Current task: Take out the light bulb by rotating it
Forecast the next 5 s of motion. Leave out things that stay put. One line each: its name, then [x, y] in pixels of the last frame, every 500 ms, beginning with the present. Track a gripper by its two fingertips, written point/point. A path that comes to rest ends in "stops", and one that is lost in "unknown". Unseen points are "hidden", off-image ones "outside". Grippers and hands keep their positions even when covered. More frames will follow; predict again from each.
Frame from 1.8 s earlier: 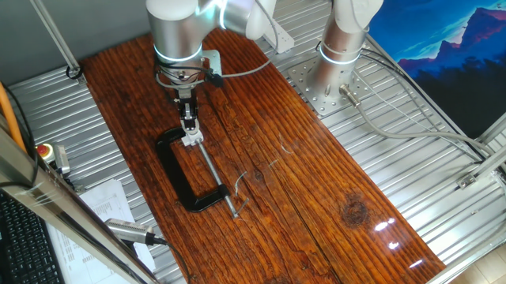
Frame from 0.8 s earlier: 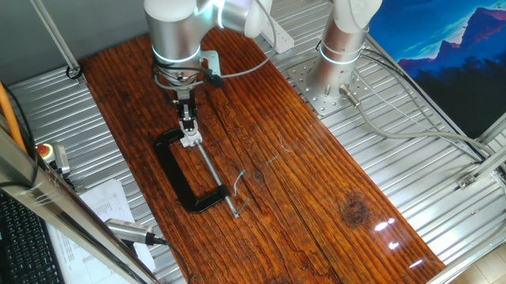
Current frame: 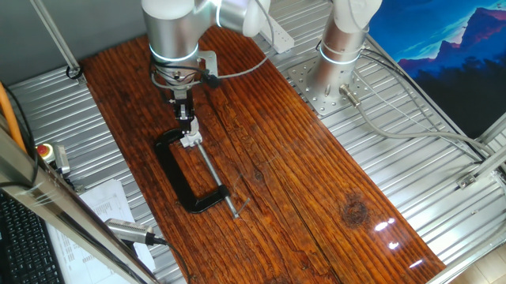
gripper: [186, 115]/[186, 131] [189, 113]/[184, 129] [192, 112]/[180, 126] [194, 112]/[176, 120] [195, 115]/[175, 115] [194, 120]/[176, 112] [190, 123]/[182, 115] [192, 129]/[181, 118] [194, 130]/[181, 116] [192, 128]/[184, 118] [192, 126]/[183, 117]

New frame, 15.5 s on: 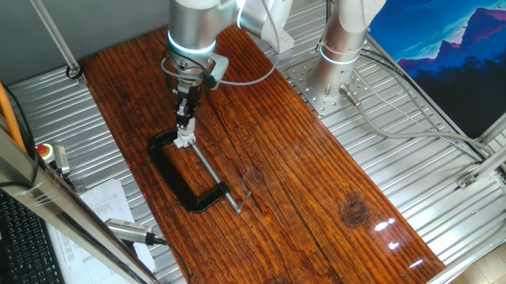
white light bulb: [187, 125] [187, 125] [186, 125] [186, 123] [184, 122] [178, 122] [170, 125] [169, 131] [169, 137] [165, 147] [160, 158]
gripper: [190, 116]/[184, 127] [189, 116]/[185, 127] [189, 116]/[184, 127] [189, 114]/[184, 125] [189, 112]/[182, 122] [184, 113]/[174, 121] [175, 115]/[162, 121] [176, 120]/[161, 123] [177, 131]/[161, 129] [172, 147]/[157, 142] [167, 158]/[153, 150]

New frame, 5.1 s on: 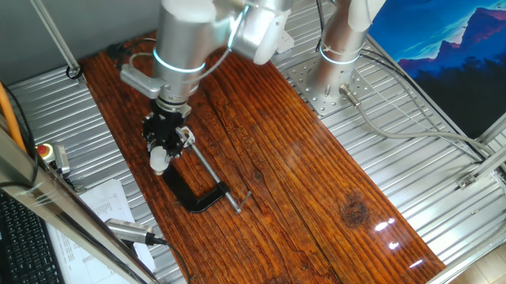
white light bulb: [160, 160] [155, 166] [155, 168] [157, 169] [155, 170] [163, 185] [143, 205] [130, 217] stops
gripper: [167, 159]/[154, 150] [163, 165]/[151, 156] [164, 165]/[152, 156] [163, 168]/[152, 158] [162, 170]/[151, 160] [166, 169]/[149, 155] [169, 167]/[143, 147] [164, 161]/[141, 148] [163, 158]/[145, 147] [170, 143]/[155, 132] [169, 136]/[160, 127]

